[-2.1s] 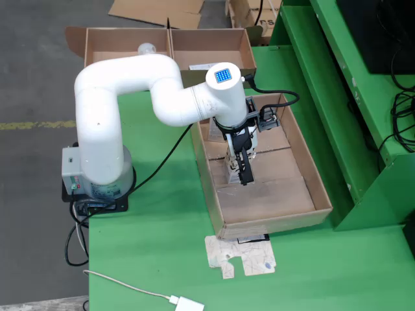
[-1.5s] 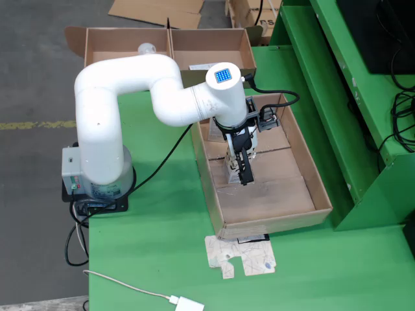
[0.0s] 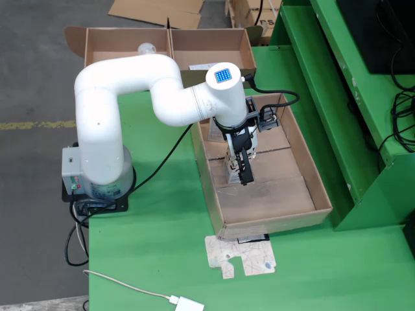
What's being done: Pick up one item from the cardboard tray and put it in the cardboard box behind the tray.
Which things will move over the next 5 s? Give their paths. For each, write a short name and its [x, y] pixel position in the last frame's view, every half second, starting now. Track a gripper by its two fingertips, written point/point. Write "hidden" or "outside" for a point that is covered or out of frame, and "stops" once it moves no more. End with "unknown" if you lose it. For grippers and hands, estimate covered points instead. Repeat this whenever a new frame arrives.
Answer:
black two-finger gripper: [244, 183]/[236, 148] [244, 184]/[236, 148] [244, 181]/[236, 146] [244, 172]/[236, 138] [244, 166]/[236, 131] [244, 163]/[236, 129] [250, 162]/[241, 128] [253, 161]/[244, 127] [256, 161]/[247, 126] [258, 160]/[249, 126] [260, 160]/[250, 126]

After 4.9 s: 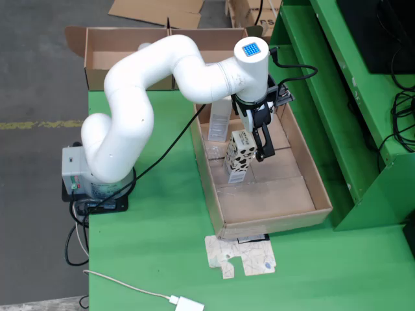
black two-finger gripper: [260, 159]/[250, 126] [259, 162]/[249, 128] [258, 165]/[248, 131] [258, 166]/[249, 132] [257, 170]/[247, 136] [255, 173]/[246, 139] [255, 173]/[246, 139] [255, 173]/[246, 139] [253, 172]/[245, 141] [249, 168]/[243, 147] [245, 165]/[241, 151]

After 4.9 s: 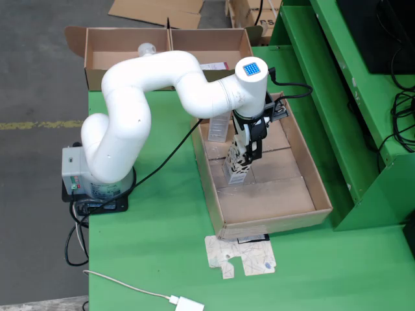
cow-patterned carton: [239, 159] [239, 159] [237, 161] [236, 162] [234, 162] [253, 163] [282, 141] [312, 113] [342, 86] [317, 76] [292, 66]
black two-finger gripper: [245, 165]/[241, 151] [245, 165]/[241, 151] [243, 166]/[240, 152] [242, 167]/[238, 153] [240, 167]/[236, 154] [259, 166]/[254, 153] [289, 141]/[282, 129] [320, 110]/[312, 99] [351, 80]/[341, 69] [327, 68]/[316, 60] [304, 57]/[290, 51]

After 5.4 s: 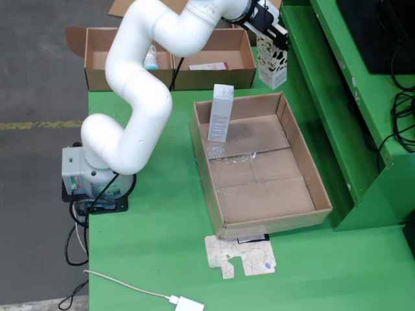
cow-patterned carton: [272, 58] [262, 46] [252, 34] [251, 21] [262, 6] [253, 1] [233, 0] [208, 0] [184, 0] [194, 28] [198, 43]
black two-finger gripper: [285, 48]/[270, 44] [276, 36]/[260, 33] [266, 24]/[249, 22] [261, 17]/[243, 16] outside outside outside outside outside [209, 26]/[191, 25] [209, 31]/[191, 30]

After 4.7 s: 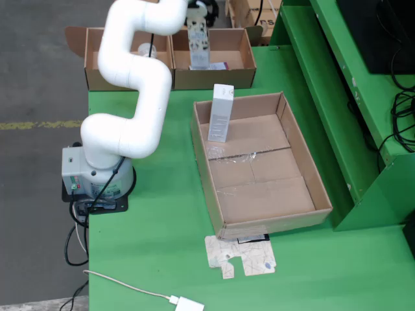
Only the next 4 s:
cow-patterned carton: [198, 39] [198, 46] [202, 45] [204, 46] stops
black two-finger gripper: [209, 26]/[191, 25] [209, 35]/[191, 33] [213, 34]/[195, 31] [215, 35]/[196, 32] [216, 35]/[196, 32] [216, 35]/[196, 32] [222, 43]/[191, 36] [229, 43]/[185, 35] [230, 45]/[185, 36]

